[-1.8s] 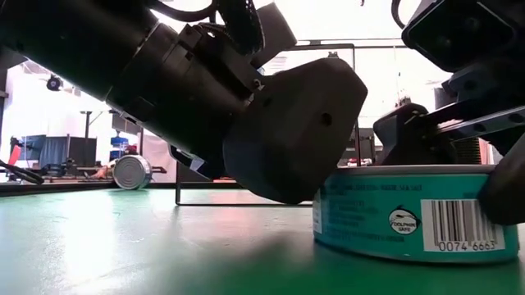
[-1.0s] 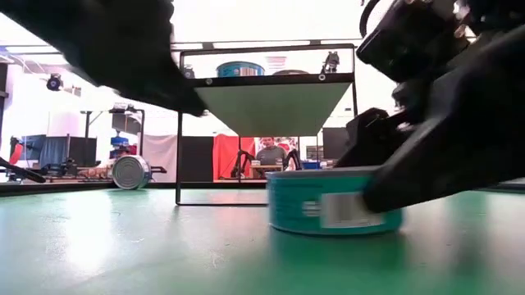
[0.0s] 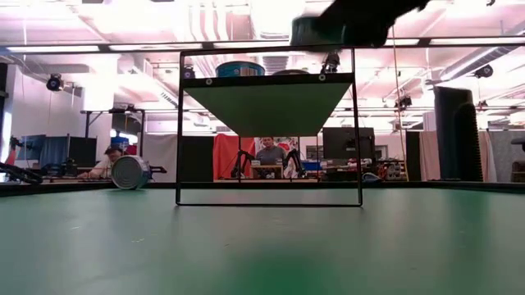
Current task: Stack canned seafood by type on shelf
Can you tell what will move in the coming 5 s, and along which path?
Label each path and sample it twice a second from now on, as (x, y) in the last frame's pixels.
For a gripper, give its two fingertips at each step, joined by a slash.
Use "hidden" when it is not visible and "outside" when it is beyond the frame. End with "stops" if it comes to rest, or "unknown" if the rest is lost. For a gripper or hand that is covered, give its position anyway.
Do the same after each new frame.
teal tuna can: (320, 31) (306, 54) (297, 68) (294, 70) (294, 70) (295, 70) (298, 70) stops
left gripper: outside (264, 6)/(259, 6) (263, 4)/(259, 4) (279, 7)/(273, 7) (300, 35)/(294, 36) (301, 54)/(294, 54) (295, 72)/(288, 73) (298, 74)/(291, 75) (302, 71)/(295, 72) (301, 43)/(295, 45) (264, 14)/(258, 16)
right gripper: (317, 29)/(308, 36) (309, 50)/(295, 53) (290, 63)/(307, 68) (283, 68)/(310, 72) (283, 68)/(310, 72) (284, 68)/(311, 72) (289, 68)/(315, 73) (308, 82)/(317, 82) (333, 103)/(319, 97) (340, 104)/(330, 100) (345, 98)/(335, 95)

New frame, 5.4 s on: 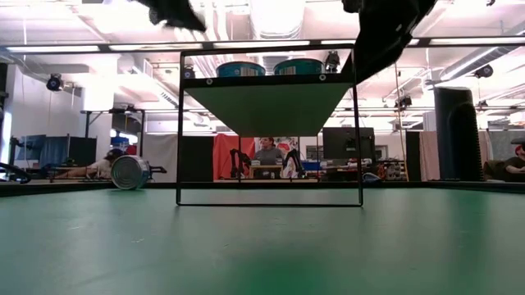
dark blue tuna can: (130, 172) (130, 172) (130, 172) (127, 177) (124, 181) (115, 184) (100, 185) (86, 187) (68, 199) (42, 210) (35, 215)
left gripper: (205, 30)/(200, 30) (174, 111)/(169, 110) (135, 141)/(131, 139) (132, 156)/(133, 155) (130, 172)/(134, 170) (116, 180)/(125, 176) (95, 184)/(109, 177) (74, 188)/(94, 177) (30, 171)/(96, 180) outside outside
right gripper: (348, 88)/(339, 84) (353, 74)/(345, 61) (362, 95)/(358, 88) (369, 99)/(362, 95) (377, 104)/(367, 101) (379, 100)/(369, 97) (378, 90)/(371, 87) (377, 79)/(373, 77) outside outside outside

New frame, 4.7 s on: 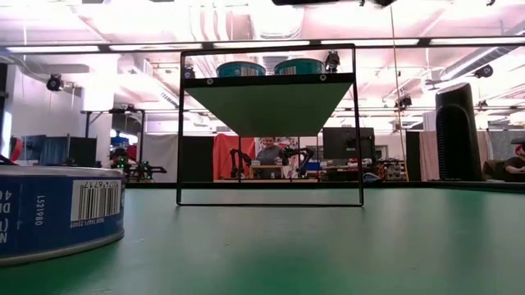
dark blue tuna can: (29, 215) (38, 215) (48, 215) (61, 213) (81, 208) (117, 196) hidden (327, 2) (336, 22) (334, 37) (323, 42)
left gripper: outside outside outside (5, 195)/(32, 177) (19, 172)/(43, 159) (74, 70)/(62, 63) outside outside outside outside outside
right gripper: outside outside outside (7, 211)/(53, 194) (29, 216)/(86, 195) (73, 211)/(127, 186) outside (336, 18)/(316, 0) (341, 45)/(328, 1) (340, 66)/(325, 7) (331, 72)/(306, 16)

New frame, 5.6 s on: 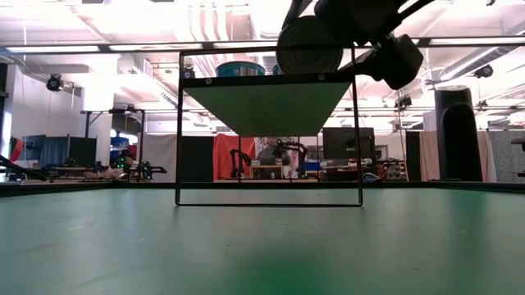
dark blue tuna can: (309, 48) (312, 46) (313, 39) (313, 34) stops
left gripper: outside outside outside outside outside outside outside (292, 29)/(287, 27) (297, 34)/(291, 32) (299, 38)/(293, 36) (299, 38)/(294, 37)
right gripper: (322, 79)/(284, 26) (327, 73)/(284, 23) (330, 69)/(284, 16) (332, 67)/(283, 11) stops

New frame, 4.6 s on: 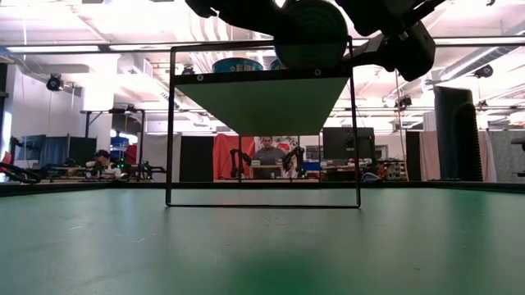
dark blue tuna can: (311, 34) (312, 34) (312, 34) (311, 34) (309, 34) (307, 34) (306, 35) (305, 37) (304, 39) (302, 36) (300, 34)
black metal frame shelf: (262, 124) (261, 123) (260, 123) (260, 123) (260, 123) (257, 122) (255, 122) (255, 122) (255, 122) (252, 121) (249, 120)
left gripper: (299, 38)/(293, 36) (300, 38)/(294, 37) (300, 39)/(295, 38) (301, 40)/(295, 39) (301, 40)/(295, 39) (299, 41)/(293, 40) (298, 42)/(292, 42) (296, 45)/(291, 46) (295, 49)/(290, 50) (294, 44)/(288, 45) (292, 39)/(286, 39)

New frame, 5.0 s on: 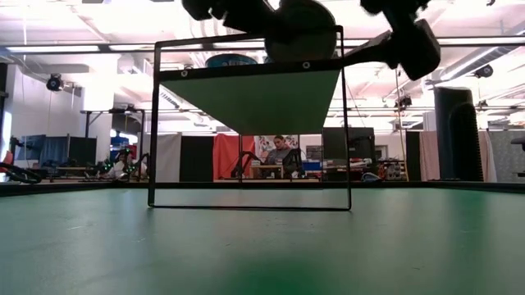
dark blue tuna can: (300, 34) (291, 35) (293, 35) (281, 49) (278, 52) stops
dark blue tuna can: hidden hidden hidden hidden hidden hidden hidden hidden hidden (369, 233) (320, 229)
black metal frame shelf: (249, 120) (246, 119) (245, 119) (239, 119) stops
left gripper: (292, 39)/(286, 39) (282, 39)/(277, 40) (279, 38)/(273, 39) (257, 21)/(253, 22) outside outside outside outside outside outside outside
right gripper: (325, 66)/(284, 7) outside outside outside outside outside outside outside outside (438, 164)/(412, 155) (432, 146)/(401, 132)

